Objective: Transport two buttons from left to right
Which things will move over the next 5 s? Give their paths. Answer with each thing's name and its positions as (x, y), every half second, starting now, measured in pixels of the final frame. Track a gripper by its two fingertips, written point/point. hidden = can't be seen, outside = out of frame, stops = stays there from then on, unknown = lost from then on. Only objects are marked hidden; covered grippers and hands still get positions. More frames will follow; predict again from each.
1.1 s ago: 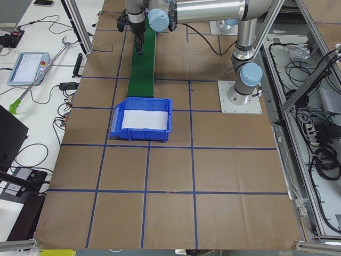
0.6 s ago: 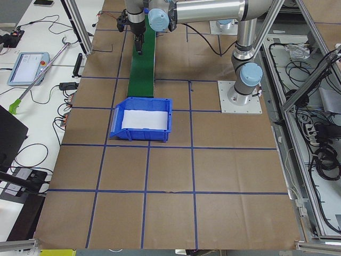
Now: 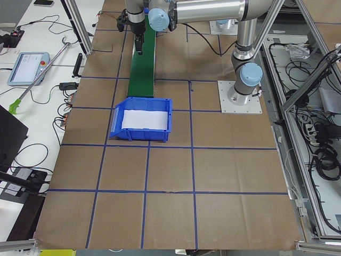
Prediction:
robot's left gripper: (141, 55)/(142, 43) (141, 55)/(142, 43) (141, 55)/(142, 43) (141, 55)/(142, 43) (141, 55)/(142, 43) (141, 55)/(142, 43) (142, 56)/(144, 44) (144, 63)/(147, 52) (142, 60)/(144, 49) (142, 57)/(142, 45) (142, 55)/(142, 44)
robot's right gripper: outside outside (145, 0)/outside (146, 1)/outside outside outside outside outside outside stops

